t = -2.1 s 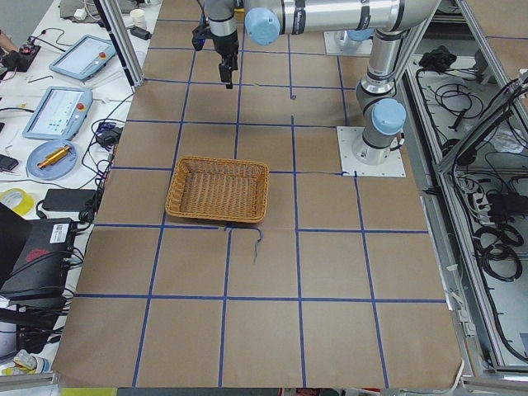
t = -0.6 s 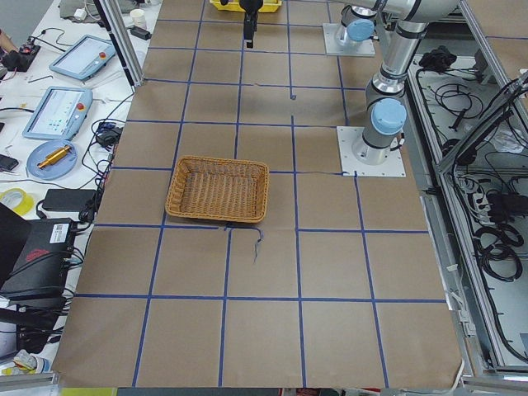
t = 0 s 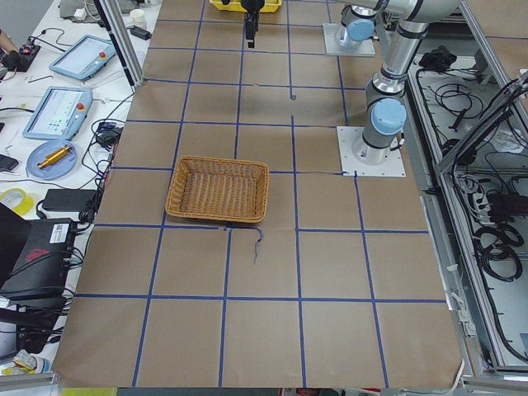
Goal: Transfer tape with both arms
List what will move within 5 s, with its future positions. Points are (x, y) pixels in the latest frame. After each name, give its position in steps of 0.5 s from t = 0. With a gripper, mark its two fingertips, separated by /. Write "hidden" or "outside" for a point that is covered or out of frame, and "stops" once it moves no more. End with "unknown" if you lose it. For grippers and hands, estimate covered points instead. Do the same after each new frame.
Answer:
right gripper: (250, 48)/(252, 48) (250, 48)/(253, 48) (251, 48)/(253, 48) (251, 48)/(253, 48) (251, 47)/(253, 47) (251, 47)/(254, 47) (251, 47)/(254, 47) (251, 47)/(254, 47) (250, 50)/(253, 50) (250, 56)/(252, 56) (249, 62)/(251, 62)

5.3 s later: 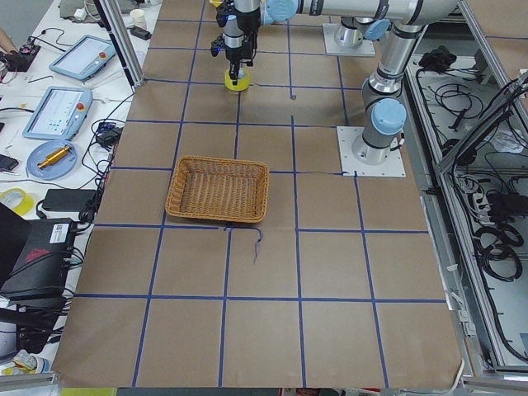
yellow tape roll: (237, 79) (237, 81) (237, 84) (237, 84) (237, 84) (236, 87) (234, 104) (230, 140) (227, 176) (224, 189) (224, 195)
right gripper: (248, 66)/(251, 66) (240, 77)/(252, 81) (231, 87)/(253, 97) (228, 86)/(249, 97) (226, 81)/(244, 92) (229, 89)/(239, 95) (229, 110)/(233, 111) (221, 148)/(227, 146) (213, 186)/(221, 181) (212, 174)/(225, 161) (217, 148)/(232, 133)
left gripper: (234, 85)/(236, 80) (237, 54)/(238, 49) (239, 24)/(240, 18) outside outside outside outside outside outside outside outside

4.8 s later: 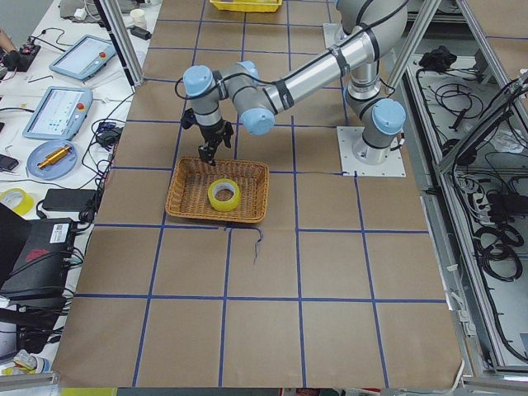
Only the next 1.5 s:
right gripper: (211, 164)/(229, 147) (224, 130)/(236, 118) (236, 96)/(244, 90) (249, 61)/(252, 61)

